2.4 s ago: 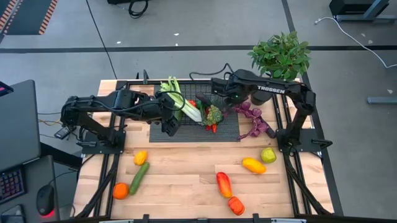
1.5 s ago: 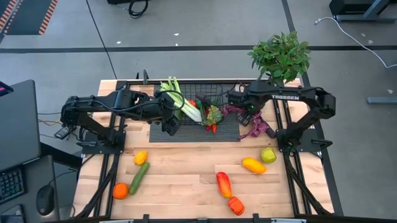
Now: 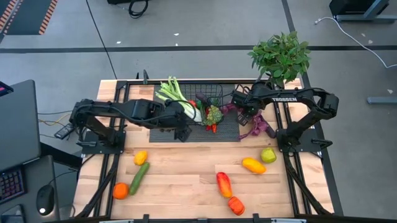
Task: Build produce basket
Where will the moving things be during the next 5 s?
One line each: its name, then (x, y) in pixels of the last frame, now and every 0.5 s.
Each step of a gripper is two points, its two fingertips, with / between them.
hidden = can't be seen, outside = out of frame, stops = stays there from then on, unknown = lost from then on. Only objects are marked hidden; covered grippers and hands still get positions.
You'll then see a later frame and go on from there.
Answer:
string of purple onions: (250, 118) (253, 118) (248, 109) (233, 98) (216, 86) (205, 85) (199, 89) (199, 94) (198, 96) stops
robot's left gripper: (177, 119)/(187, 127) (170, 115)/(179, 123) (164, 110)/(173, 119) (163, 107)/(173, 115) (165, 107)/(175, 113) (166, 106)/(177, 112) (167, 107)/(178, 111) (168, 107)/(178, 112) (162, 107)/(171, 116) (146, 127)/(155, 135) (143, 153)/(151, 159)
robot's right gripper: (247, 115)/(250, 113) (252, 117)/(253, 116) (250, 108)/(251, 107) (234, 99)/(235, 98) (220, 88)/(221, 87) (211, 87)/(211, 85) (203, 89)/(203, 88) (205, 93)/(206, 87) (212, 84)/(216, 75) (220, 104)/(225, 97) (219, 114)/(223, 108)

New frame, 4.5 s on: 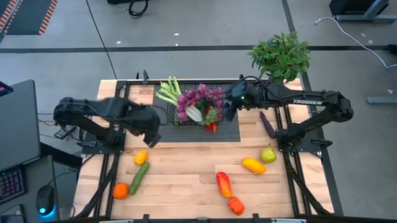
yellow lemon: (140, 158) (140, 158) (140, 158) (142, 158) (149, 154) (175, 118) hidden hidden (197, 112) (198, 116) (197, 116)
robot's left gripper: (145, 129)/(154, 137) (143, 153)/(151, 159) (134, 153)/(145, 161) (138, 156)/(149, 162) (151, 153)/(158, 157) (173, 117)/(180, 122) (190, 98)/(198, 102) (192, 106)/(201, 108) (191, 99)/(201, 104) (185, 114)/(194, 122) (168, 126)/(177, 135)
robot's right gripper: (220, 105)/(225, 99) (219, 115)/(223, 108) (220, 118)/(226, 109) (221, 119)/(228, 110) (223, 115)/(230, 106) (221, 111)/(229, 104) (226, 120)/(234, 113) (221, 112)/(229, 105) (218, 117)/(225, 109) (224, 118)/(233, 112) (235, 138)/(245, 131)

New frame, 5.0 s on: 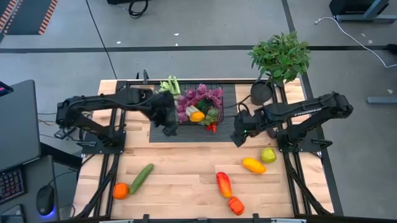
green cucumber: (141, 178) (141, 178) (141, 178) (141, 178) (140, 178) (150, 161) (160, 144) (169, 129) (171, 120) (173, 112) (175, 110)
robot's left gripper: (168, 126)/(177, 135) (146, 143)/(158, 152) (138, 167)/(150, 179) (138, 175)/(149, 185) (136, 171)/(148, 179) (139, 172)/(147, 175) (154, 164)/(158, 166) (174, 115)/(178, 118) (176, 88)/(181, 91) (180, 96)/(189, 99) (181, 90)/(190, 93)
robot's right gripper: (235, 138)/(245, 131) (235, 145)/(243, 137) (225, 147)/(231, 137) (226, 150)/(232, 140) (225, 147)/(232, 138) (224, 140)/(230, 132) (226, 140)/(231, 131) (227, 142)/(233, 134) stops

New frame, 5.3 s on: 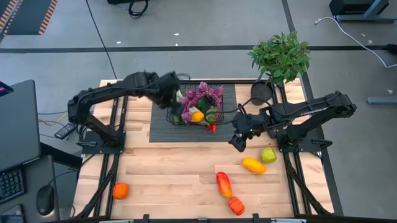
orange: (120, 191) (120, 191) (120, 191) (120, 191) (120, 191) (119, 194) (119, 197) (137, 186) (177, 144) (194, 105) (203, 103)
robot's left gripper: (171, 106)/(180, 111) (147, 142)/(155, 151) (133, 168)/(140, 179) (120, 180)/(123, 192) (121, 179)/(121, 193) (119, 184)/(119, 198) (119, 188)/(119, 202) (131, 187)/(133, 197) (176, 138)/(179, 148) (194, 95)/(199, 104) (191, 91)/(199, 103)
robot's right gripper: (229, 142)/(235, 133) (229, 143)/(233, 132) (227, 142)/(231, 132) (223, 140)/(229, 130) (221, 142)/(227, 134) (221, 142)/(228, 134) (221, 142)/(228, 134) (223, 142)/(229, 134) (232, 143)/(238, 134) (237, 131)/(246, 126) (240, 132)/(249, 126)

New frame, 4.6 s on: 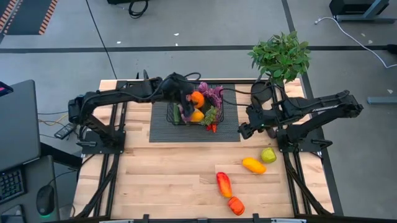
orange: (196, 99) (205, 103) (203, 104) stops
yellow mango: (254, 165) (254, 165) (254, 165) (254, 165) (254, 165) (255, 167) (242, 157) (220, 117) (212, 93) (206, 105) (206, 104)
robot's left gripper: (193, 94)/(198, 104) (191, 92)/(200, 103) (197, 99)/(207, 109) (198, 108)/(208, 118) (201, 114)/(211, 124) (199, 120)/(208, 132) (173, 111)/(184, 124) (166, 111)/(178, 122) (167, 122)/(181, 130) (174, 116)/(187, 122) (183, 113)/(195, 124)
robot's right gripper: (239, 131)/(248, 126) (241, 134)/(249, 127) (249, 149)/(254, 140) (255, 165)/(259, 156) (253, 167)/(256, 156) (252, 172)/(254, 160) (238, 163)/(241, 155) (214, 121)/(218, 114) (208, 94)/(214, 87) (210, 103)/(219, 93) (241, 139)/(250, 129)

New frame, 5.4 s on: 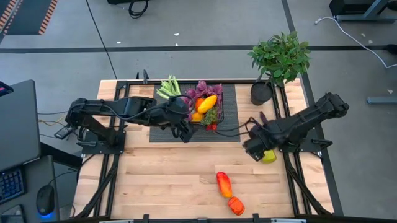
green pear: (268, 155) hidden hidden hidden (258, 149) (258, 147) (258, 147) hidden hidden (212, 105) (196, 102)
robot's left gripper: (189, 117)/(199, 129) (191, 124)/(202, 135) (192, 133)/(204, 143) (192, 135)/(204, 143) (193, 132)/(205, 141) (194, 128)/(204, 139) (194, 127)/(204, 139) (193, 128)/(204, 137) (192, 123)/(203, 133) (177, 101)/(187, 111) (176, 94)/(187, 104)
robot's right gripper: (259, 152)/(271, 142) (267, 158)/(280, 149) (266, 161)/(278, 152) (261, 158)/(267, 153) (263, 152)/(264, 152) (259, 153)/(267, 148) (255, 151)/(267, 144) (254, 151)/(265, 145) (236, 135)/(246, 130) (204, 108)/(211, 99) (192, 104)/(201, 96)

